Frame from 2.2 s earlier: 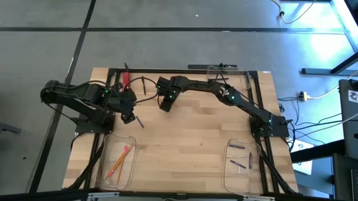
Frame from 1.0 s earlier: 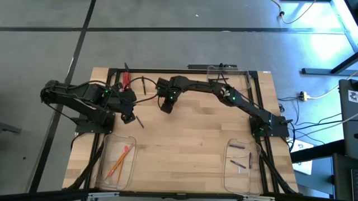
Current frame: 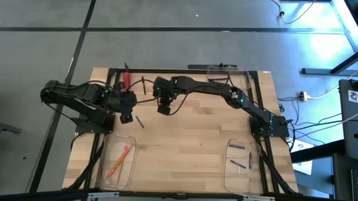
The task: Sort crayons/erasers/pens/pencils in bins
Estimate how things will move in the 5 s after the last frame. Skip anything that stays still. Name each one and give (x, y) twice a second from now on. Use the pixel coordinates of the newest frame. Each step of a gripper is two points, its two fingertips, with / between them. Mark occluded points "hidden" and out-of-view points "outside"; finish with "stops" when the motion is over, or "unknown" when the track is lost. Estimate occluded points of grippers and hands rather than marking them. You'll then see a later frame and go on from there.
orange pencil: (153, 100) (150, 100) (149, 100) (149, 100) (149, 100) (149, 100) (148, 100) (144, 100) (133, 115) (122, 133) (110, 151)
robot's left gripper: (134, 100)/(135, 105) (137, 100)/(137, 105) (139, 102)/(139, 107) (139, 96)/(140, 100) (142, 95)/(142, 99) (143, 98)/(143, 99) (142, 99)/(142, 100) (136, 101)/(136, 101) (122, 107)/(122, 107) (106, 130)/(107, 130) (95, 143)/(95, 144)
robot's right gripper: (161, 103)/(161, 102) (159, 103)/(159, 102) (159, 103)/(159, 102) (159, 103)/(159, 102) (159, 103)/(159, 102) (159, 103)/(159, 102) (158, 104)/(158, 103) (159, 107)/(160, 103) (163, 103)/(164, 98) (165, 103)/(166, 98) (168, 104)/(169, 99)

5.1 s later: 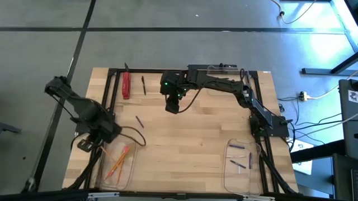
robot's left gripper: (97, 144)/(96, 145) (107, 139)/(106, 139) (104, 140)/(103, 141) (109, 144)/(109, 145) (114, 142)/(112, 143) (115, 139)/(113, 142) (112, 135)/(110, 138) (116, 124)/(118, 127) (118, 119)/(120, 120) stops
robot's right gripper: (168, 104)/(169, 99) (169, 105)/(170, 101) (170, 107)/(171, 102) (171, 110)/(172, 105) (171, 111)/(171, 106) (171, 111)/(171, 106) (170, 110)/(170, 105) (159, 107)/(159, 102) (147, 113)/(148, 108) (138, 114)/(140, 109) (136, 119)/(138, 115)

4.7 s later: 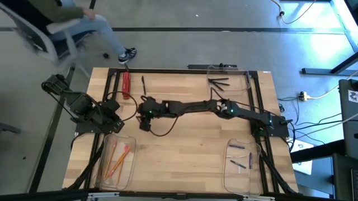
purple crayon: (139, 122) (139, 122) (139, 122) (140, 123) (141, 124) (143, 122) (145, 121) (150, 120) (153, 120) stops
robot's right gripper: (137, 116)/(138, 111) (137, 121)/(138, 116) (137, 123)/(138, 119) (139, 125)/(141, 120) (144, 125)/(144, 123) (144, 126)/(144, 125) (144, 123)/(145, 122) (153, 121)/(154, 120) (156, 122)/(156, 121) stops

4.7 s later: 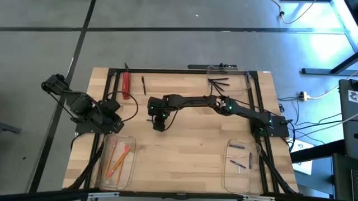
robot's left gripper: (119, 117)/(121, 119) (119, 117)/(121, 119) (119, 117)/(121, 119) (124, 117)/(125, 119) (126, 113)/(127, 116) (127, 112)/(128, 115) (127, 112)/(128, 115) (133, 111)/(133, 114) (138, 105)/(139, 108) stops
robot's right gripper: (158, 122)/(158, 122) (158, 122)/(158, 121) (160, 119)/(160, 119) (168, 118)/(168, 117) (186, 124)/(187, 124) (189, 136)/(189, 135) (195, 130)/(195, 129) (222, 138)/(222, 138) (242, 160)/(242, 160) (236, 165)/(237, 165) (237, 164)/(239, 164)

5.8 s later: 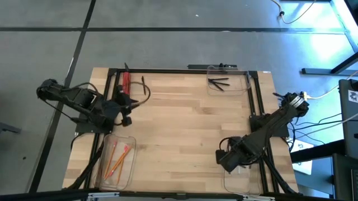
robot's left gripper: (139, 103)/(139, 106) (140, 93)/(141, 95) (130, 92)/(132, 94) (129, 93)/(132, 94) (137, 89)/(140, 90) (141, 89)/(143, 90) (141, 93)/(143, 94) (140, 92)/(142, 93) (140, 93)/(143, 94) (144, 89)/(146, 89) (145, 90)/(147, 90)
robot's right gripper: (231, 163)/(236, 163) (212, 121)/(217, 120) (183, 91)/(187, 88) (162, 88)/(164, 85) (163, 85)/(166, 82) (169, 95)/(171, 92) (174, 93)/(176, 89) (177, 93)/(178, 88) stops

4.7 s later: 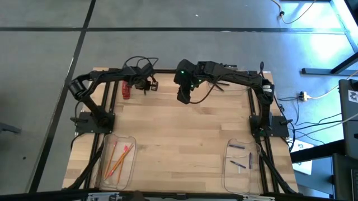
black pen: (144, 85) (144, 85) (144, 85) (144, 86) (144, 86) (145, 86) (147, 86) (150, 87) (158, 85) (169, 84) (177, 84)
robot's left gripper: (145, 88)/(147, 88) (144, 90)/(146, 90) (143, 89)/(146, 89) (143, 91)/(145, 91) (143, 91)/(145, 91) (143, 92)/(145, 92) (145, 93)/(145, 93) (148, 93)/(148, 93) (155, 91)/(155, 91) (165, 92)/(165, 92) (172, 93)/(172, 93)
robot's right gripper: (178, 94)/(179, 89) (178, 94)/(179, 89) (178, 94)/(179, 89) (177, 94)/(179, 89) (177, 93)/(178, 89) (177, 93)/(178, 89) (178, 94)/(179, 89) (187, 88)/(189, 84) (196, 87)/(198, 82) (209, 86)/(211, 81) (216, 83)/(219, 78)

